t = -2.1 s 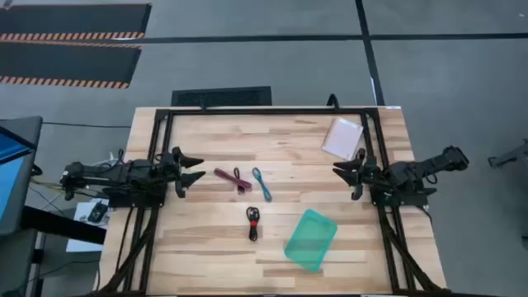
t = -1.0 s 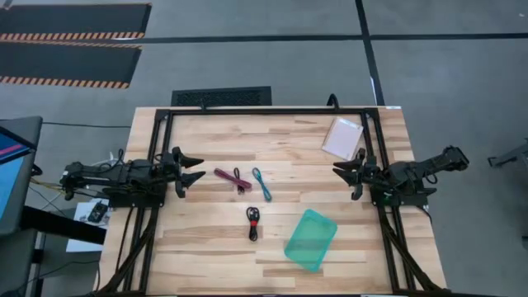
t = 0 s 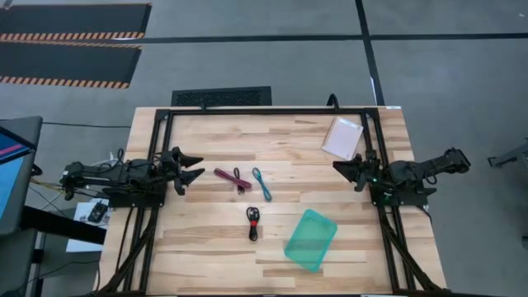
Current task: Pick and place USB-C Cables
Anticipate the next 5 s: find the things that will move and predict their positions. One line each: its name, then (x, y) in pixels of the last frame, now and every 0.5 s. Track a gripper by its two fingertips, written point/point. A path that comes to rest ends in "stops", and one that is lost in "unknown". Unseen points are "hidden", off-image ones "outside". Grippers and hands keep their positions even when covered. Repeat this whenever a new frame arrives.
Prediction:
maroon coiled cable: (233, 178) (233, 178) (233, 178) (233, 178) (233, 178) (233, 178) (233, 178) (233, 178) (235, 180) (236, 174) (234, 159)
robot's left gripper: (203, 159)/(205, 169) (200, 153)/(203, 161) (195, 147)/(196, 155) (210, 154)/(215, 166) (216, 162)/(220, 174) (217, 166)/(221, 178) (221, 166)/(223, 177) (225, 166)/(226, 178) (225, 173)/(226, 183) (227, 179)/(227, 180) (227, 168)/(227, 168)
robot's right gripper: (334, 164)/(334, 161) (362, 158)/(357, 153) (322, 153)/(324, 144) (299, 166)/(304, 152) (296, 177)/(301, 165) (287, 187)/(291, 174) (285, 187)/(289, 174) (285, 187)/(289, 174) (285, 187)/(289, 175) (285, 187)/(290, 175) (284, 180)/(290, 169)

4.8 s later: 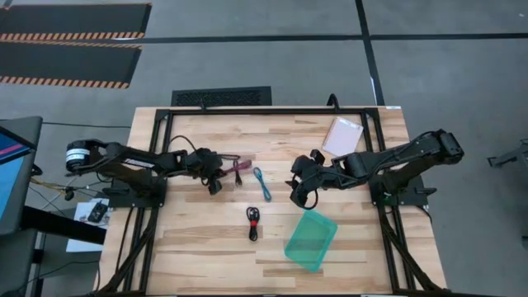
maroon coiled cable: (235, 168) (232, 146) (229, 144) (232, 150) (235, 151) (248, 151) (249, 151) (249, 151) (261, 145) (276, 166) (289, 206)
robot's left gripper: (226, 174)/(226, 174) (229, 155)/(229, 155) (228, 152)/(228, 152) (233, 160)/(233, 160) (237, 161)/(237, 161) (248, 163)/(248, 163) (248, 162)/(248, 162) (250, 163)/(250, 164) (252, 169)/(252, 178) (251, 186)/(250, 193) (251, 187)/(249, 193)
robot's right gripper: (284, 182)/(291, 171) (275, 177)/(281, 166) (245, 166)/(249, 153) (238, 165)/(241, 149) (237, 161)/(242, 143) (237, 161)/(242, 144) (239, 156)/(242, 146) (240, 153)/(241, 152) (248, 149)/(248, 148) (288, 154)/(288, 153) (291, 215)/(291, 214)

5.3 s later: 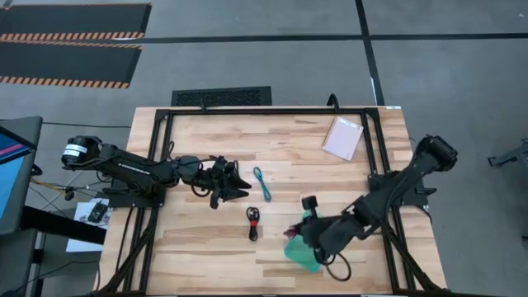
maroon coiled cable: (296, 231) (302, 235) (308, 239) (310, 242) (309, 241) (307, 239) (306, 238) hidden hidden (306, 237) (306, 237)
robot's left gripper: (251, 187)/(249, 194) (251, 188)/(249, 194) (251, 188)/(249, 195) (251, 187)/(249, 194) (251, 187)/(249, 194) (251, 187)/(249, 194) (251, 186)/(250, 193) (245, 179)/(247, 186) (232, 161)/(237, 165) stops
robot's right gripper: (291, 231)/(291, 229) (302, 241)/(301, 239) (309, 242)/(308, 241) (310, 244)/(308, 242) (309, 242)/(307, 240) (309, 238)/(307, 235) (310, 238)/(307, 233) (301, 242)/(298, 233) (287, 249)/(288, 239) (306, 259)/(307, 250) (322, 268)/(324, 259)

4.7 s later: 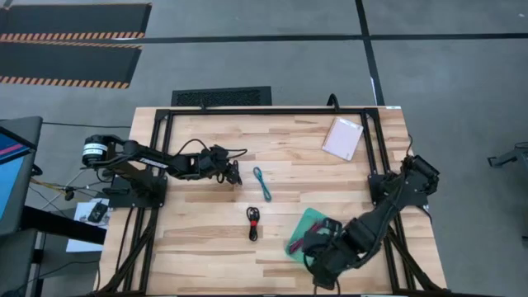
robot's left gripper: (230, 161)/(236, 165) (227, 163)/(233, 167) (227, 166)/(233, 169) (236, 165)/(242, 167) (240, 167)/(247, 170) (242, 167)/(249, 171) (241, 179)/(241, 187) (240, 175)/(237, 184) stops
robot's right gripper: (314, 262)/(316, 253) (323, 270)/(325, 259) (329, 274)/(331, 263) (328, 273)/(331, 262) (322, 267)/(325, 256) (319, 265)/(321, 254) (319, 266)/(321, 255) (318, 265)/(320, 254) (317, 265)/(319, 254) (315, 264)/(317, 253) (314, 263)/(315, 252)

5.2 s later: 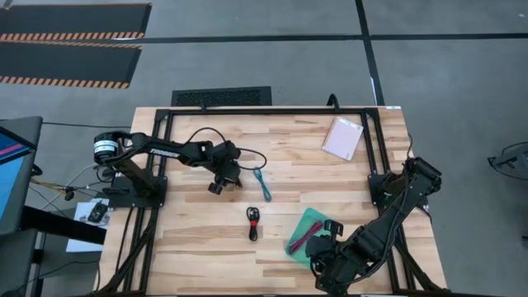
small black coiled cable: (235, 177) (236, 177) (236, 176) (240, 174) (235, 172) (236, 178) (242, 182) (249, 186) (252, 181) (253, 176) (254, 175)
robot's left gripper: (238, 175)/(234, 182) (236, 177)/(235, 180) (234, 176)/(234, 176) (239, 175)/(239, 175) (234, 173)/(234, 173) (234, 180)/(234, 180) (246, 186)/(246, 186) (250, 186)/(250, 187) (252, 181)/(252, 182) (254, 177)/(254, 177) (254, 176)/(254, 176)
robot's right gripper: (312, 262)/(314, 251) (309, 259)/(310, 248) (300, 243)/(303, 233) (292, 230)/(293, 219) (285, 198)/(286, 187) (275, 185)/(274, 174) (257, 200)/(254, 181) (255, 195)/(251, 175) (255, 196)/(251, 176) (253, 190)/(251, 170) (251, 180)/(252, 161)

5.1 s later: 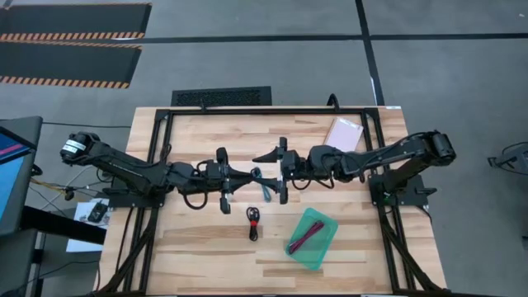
small black coiled cable: (254, 175) (256, 172) (257, 170) (262, 166) (271, 162) (299, 189) (295, 229) hidden hidden hidden hidden
robot's left gripper: (254, 177)/(254, 177) (256, 177)/(256, 178) (258, 172)/(258, 172) (257, 169)/(258, 172) (249, 169)/(254, 180) (243, 179)/(245, 190) (226, 171)/(227, 180) (221, 169)/(223, 179) (220, 165)/(222, 174) stops
robot's right gripper: (251, 177)/(252, 158) (251, 174)/(252, 157) (252, 167)/(252, 165) (252, 168)/(252, 166) (265, 161)/(265, 159) (294, 192)/(295, 191) (292, 231)/(292, 229) (297, 241)/(297, 239) (305, 244)/(304, 242) (307, 245)/(306, 242) (310, 249)/(306, 241)

